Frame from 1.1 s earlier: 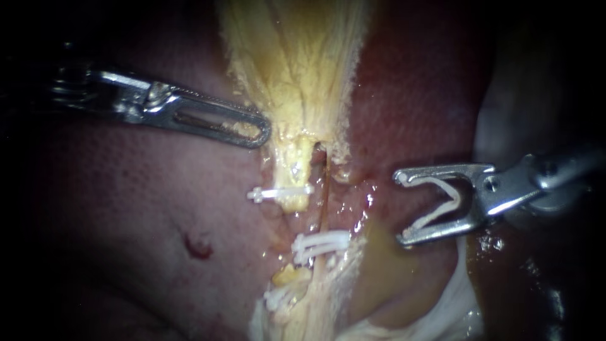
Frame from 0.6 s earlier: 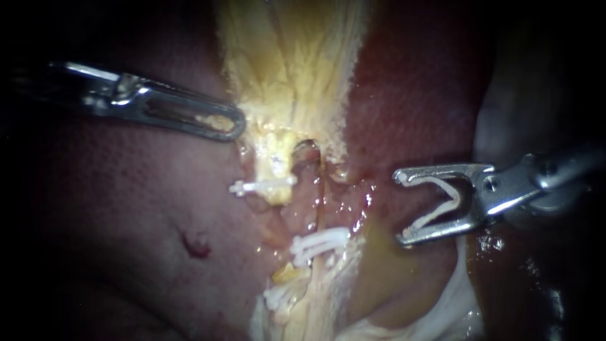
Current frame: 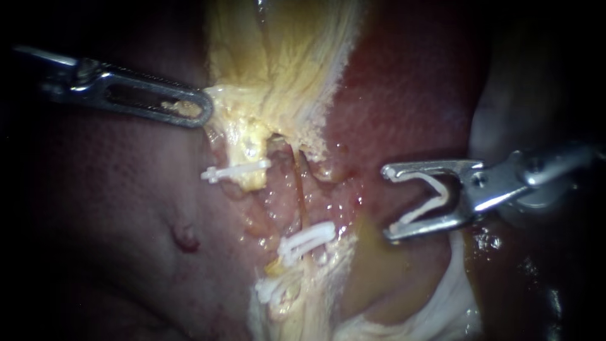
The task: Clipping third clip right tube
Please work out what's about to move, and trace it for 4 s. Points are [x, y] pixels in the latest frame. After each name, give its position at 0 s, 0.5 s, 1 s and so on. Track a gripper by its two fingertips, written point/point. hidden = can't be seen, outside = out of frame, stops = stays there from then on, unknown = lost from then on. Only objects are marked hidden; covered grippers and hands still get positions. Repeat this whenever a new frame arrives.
white surgical clip: [420, 200] [368, 199] [326, 197] [309, 198] [309, 206] [313, 194] [314, 187] [315, 182] [315, 178]
right gripper: [383, 171]/[387, 236] [338, 172]/[334, 230] [298, 173]/[294, 224] [279, 178]/[279, 225] [276, 190]/[279, 235] [276, 175]/[282, 220] [275, 174]/[281, 210] [274, 176]/[279, 202] [274, 178]/[276, 196]

